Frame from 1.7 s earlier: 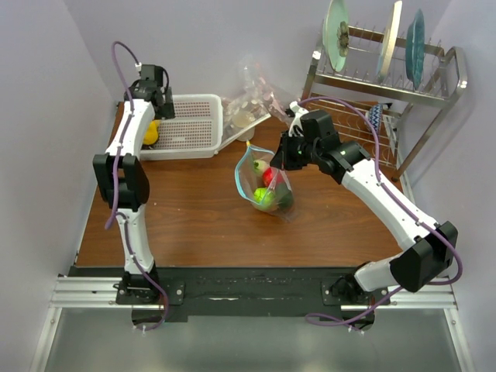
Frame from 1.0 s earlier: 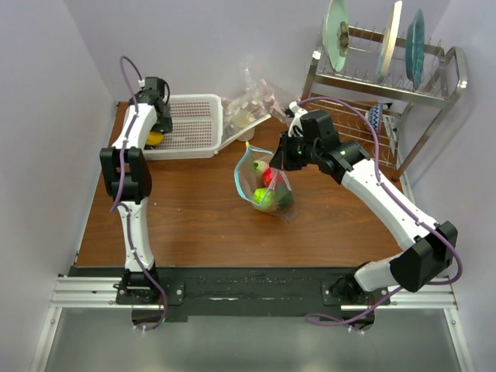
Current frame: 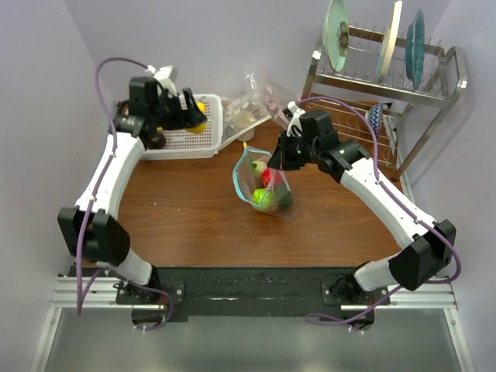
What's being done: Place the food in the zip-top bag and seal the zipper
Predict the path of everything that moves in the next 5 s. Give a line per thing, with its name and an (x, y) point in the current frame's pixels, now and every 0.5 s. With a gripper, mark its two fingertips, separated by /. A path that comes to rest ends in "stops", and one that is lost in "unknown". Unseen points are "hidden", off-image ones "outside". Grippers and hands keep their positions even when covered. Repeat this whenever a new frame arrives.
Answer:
clear zip-top bag with produce: (264, 183) (265, 183) (265, 184) (265, 184) (265, 184) (264, 184) (268, 177) (274, 169) (257, 185) (252, 188) (250, 188)
yellow pear: (197, 118) (222, 143) (246, 167) (262, 183) (261, 183) (261, 182) (262, 174) (263, 164) (245, 184) (238, 191) (236, 190)
robot's left gripper: (186, 121)/(205, 118) (244, 164)/(258, 166) (254, 176)/(271, 178) (253, 167)/(276, 172) (232, 173)/(254, 177) (229, 185)/(234, 185) (244, 166)/(244, 166) (242, 163)/(242, 163) (244, 193)/(244, 193) (239, 185)/(239, 185) (237, 184)/(237, 184)
robot's right gripper: (268, 165)/(268, 165) (266, 164)/(266, 164) (269, 163)/(269, 163) (270, 162)/(270, 162) (270, 162)/(270, 162) (269, 162)/(269, 162) (271, 162)/(271, 162) (275, 149)/(275, 149) (268, 176)/(268, 176) (250, 178)/(253, 178) (246, 157)/(254, 156)

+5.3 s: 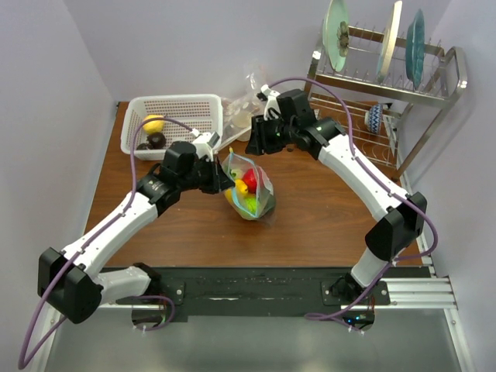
clear zip-top bag with produce: (250, 188) (242, 182) (239, 178) (239, 175) (240, 173) (241, 174) (242, 174) (242, 175) (243, 174) (251, 172) (256, 175)
yellow pear: (236, 190) (231, 180) (229, 173) (230, 168) (231, 166) (232, 165) (233, 165) (234, 165) (236, 164) (244, 164) (248, 165)
robot's left gripper: (233, 183)/(233, 183) (219, 175)/(219, 175) (214, 161)/(214, 161) (216, 154)/(216, 154) (221, 154)/(221, 154) (224, 153)/(224, 153) (225, 153)/(225, 153) (228, 155)/(228, 155) (220, 149)/(240, 159) (223, 126)/(244, 144) (253, 138)/(273, 157)
robot's right gripper: (247, 151)/(255, 149) (251, 154)/(259, 152) (248, 148)/(259, 143) (249, 144)/(257, 139) (248, 133)/(257, 129) (238, 127)/(247, 123) (236, 133)/(247, 130) (240, 138)/(241, 137) (245, 131)/(245, 131) (253, 135)/(253, 135) (260, 138)/(260, 138)

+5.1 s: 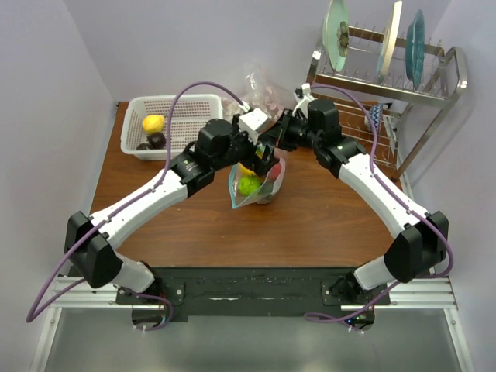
clear zip-top bag with produce: (257, 176) (258, 176) (258, 177) (252, 184) (248, 190) (250, 202) (252, 206) (257, 206) (259, 206) stops
yellow pear: (248, 166) (250, 166) (260, 167) (252, 174) (244, 179) (245, 190) (246, 195) (248, 193) (251, 193) stops
robot's left gripper: (258, 139)/(278, 159) (263, 144)/(269, 148) (267, 156)/(267, 156) (260, 162)/(260, 162) (253, 167)/(253, 167) (257, 180)/(257, 180) (259, 186)/(259, 186) (259, 186)/(259, 186) (259, 169)/(261, 189) (267, 159)/(268, 172) (272, 170)/(271, 179)
robot's right gripper: (260, 138)/(260, 138) (263, 140)/(263, 140) (260, 137)/(272, 140) (276, 139)/(287, 135) (273, 169)/(280, 158) (263, 192)/(264, 168) (258, 192)/(261, 167) (255, 189)/(256, 179) (256, 192)/(256, 192) stops

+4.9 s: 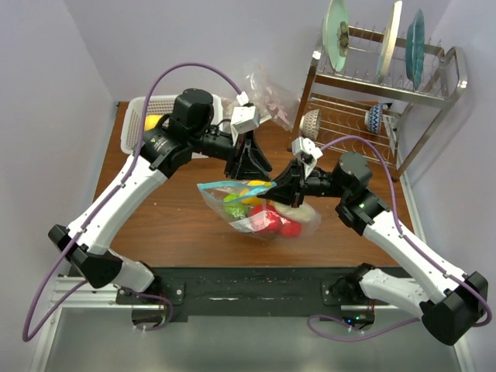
clear zip-top bag with produce: (260, 209) (260, 211) (261, 212) (252, 210) (249, 207) (250, 210) (254, 214) (257, 210) (261, 200) (267, 185) (287, 174)
yellow pear: (253, 196) (252, 198) (252, 199) (248, 200) (247, 200) (248, 203) (250, 205) (253, 201) (258, 192) (265, 180) (284, 170)
robot's left gripper: (272, 170)/(271, 178) (272, 174)/(271, 182) (271, 179)/(270, 184) (267, 180)/(267, 181) (264, 177)/(264, 177) (263, 181)/(263, 181) (260, 182)/(260, 182) (258, 181)/(258, 181) (255, 179)/(255, 180) (247, 177)/(247, 177) (245, 180)/(245, 180)
robot's right gripper: (257, 193)/(257, 193) (257, 194)/(257, 194) (257, 194)/(257, 194) (257, 203)/(258, 185) (257, 196)/(257, 188) (255, 190)/(255, 190) (255, 190)/(255, 190) (258, 186)/(258, 186) (268, 176)/(268, 176) (287, 155)/(287, 155) (317, 140)/(317, 140)

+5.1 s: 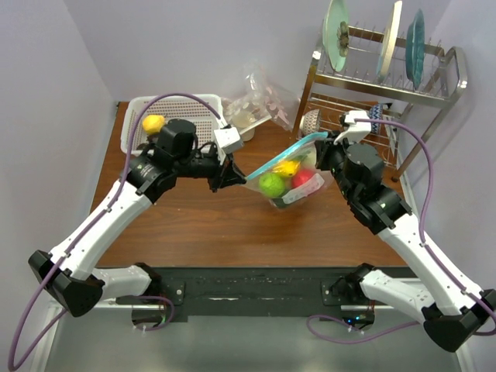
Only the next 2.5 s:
clear zip-top bag with produce: (291, 172) (288, 174) (255, 165) (232, 163) (226, 161) (226, 160)
yellow pear: (287, 168) (283, 168) (251, 158) (228, 154) (224, 153) (224, 153)
robot's left gripper: (245, 179)/(245, 180) (243, 176)/(243, 176) (209, 159)/(210, 159) (170, 145)/(194, 149) (158, 141)/(187, 145) (171, 181)/(194, 184)
robot's right gripper: (319, 140)/(319, 140) (315, 142)/(315, 142) (279, 138)/(279, 138) (242, 131)/(257, 131) (265, 130)/(290, 126) (305, 171)/(332, 168)

